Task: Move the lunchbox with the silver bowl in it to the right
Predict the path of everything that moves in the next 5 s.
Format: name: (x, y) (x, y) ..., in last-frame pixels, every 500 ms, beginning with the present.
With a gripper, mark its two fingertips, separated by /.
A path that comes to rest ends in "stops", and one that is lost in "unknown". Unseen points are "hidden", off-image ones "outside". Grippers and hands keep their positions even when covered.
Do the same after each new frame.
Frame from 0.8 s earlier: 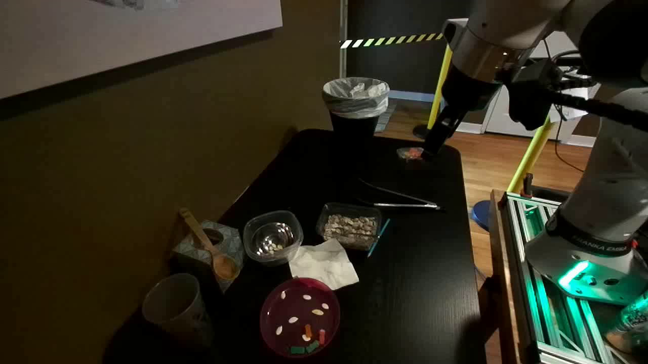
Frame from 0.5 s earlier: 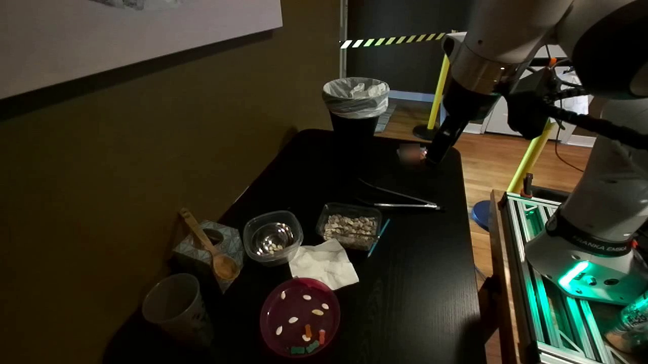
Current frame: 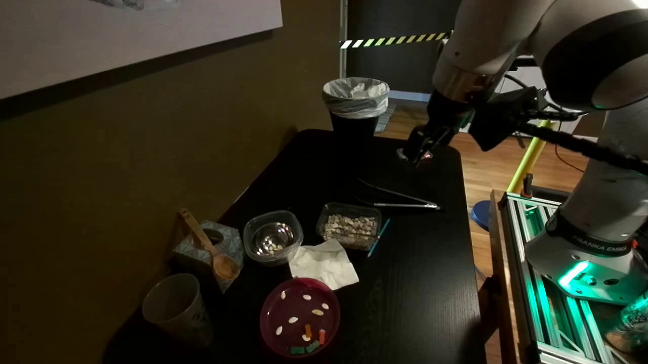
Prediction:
gripper: (440, 144)/(412, 164) (422, 175)/(388, 190) (401, 195)/(367, 209) (373, 205)/(337, 208) (356, 235)/(320, 235) (335, 236)/(299, 242) (331, 227)/(298, 236) (316, 225)/(286, 234) (303, 227)/(290, 230) (305, 228)/(296, 231) (298, 230)/(296, 230)

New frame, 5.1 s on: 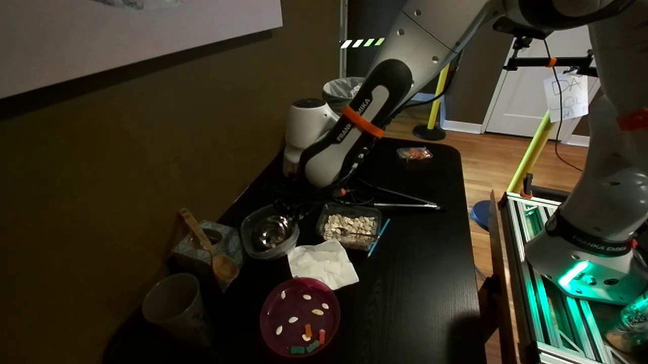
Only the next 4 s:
clear plastic lunchbox with silver bowl: (269, 232) (272, 188) (273, 181) (293, 166) (312, 151) (325, 152) (320, 158) stops
gripper: (296, 223)/(294, 223) (297, 185)/(295, 184) (297, 181)/(295, 180) (308, 151)/(306, 151) (321, 146)/(321, 145) (329, 155)/(329, 154) (324, 161)/(324, 160) (326, 164)/(325, 163) (319, 160)/(313, 149)

